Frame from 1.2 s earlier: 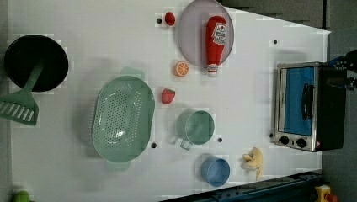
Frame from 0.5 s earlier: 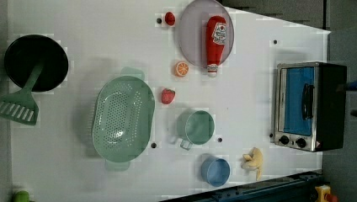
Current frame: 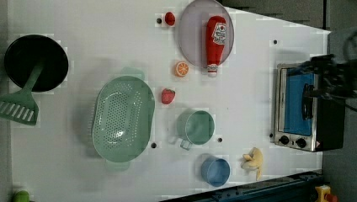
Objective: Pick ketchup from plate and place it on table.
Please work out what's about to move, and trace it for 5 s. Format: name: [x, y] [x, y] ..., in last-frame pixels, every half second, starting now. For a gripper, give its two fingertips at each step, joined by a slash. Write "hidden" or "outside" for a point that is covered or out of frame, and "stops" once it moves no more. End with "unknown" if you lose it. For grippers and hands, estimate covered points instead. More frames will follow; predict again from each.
red plush ketchup bottle: [215, 43] [215, 43] [215, 43] [215, 43] [215, 43] [215, 43] [215, 43] [230, 45] [284, 37] [321, 55] [296, 79]
black robot gripper: [286, 73]/[305, 94] [257, 70]/[276, 82] [234, 64]/[253, 71] [220, 59]/[238, 64] [211, 51]/[229, 55] [204, 45]/[221, 47] [206, 46]/[218, 47] [221, 47]/[233, 48] [275, 36]/[287, 40] [312, 53]/[323, 58] [288, 77]/[299, 82]

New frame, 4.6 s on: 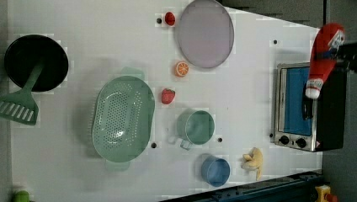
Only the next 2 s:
red plush ketchup bottle: [324, 57] [292, 82] [262, 104] [248, 107] [235, 110]
black robot gripper: [315, 55]/[326, 60] [284, 80]/[295, 85] [254, 102]/[266, 108] [241, 106]/[254, 113] [242, 107]/[257, 119]

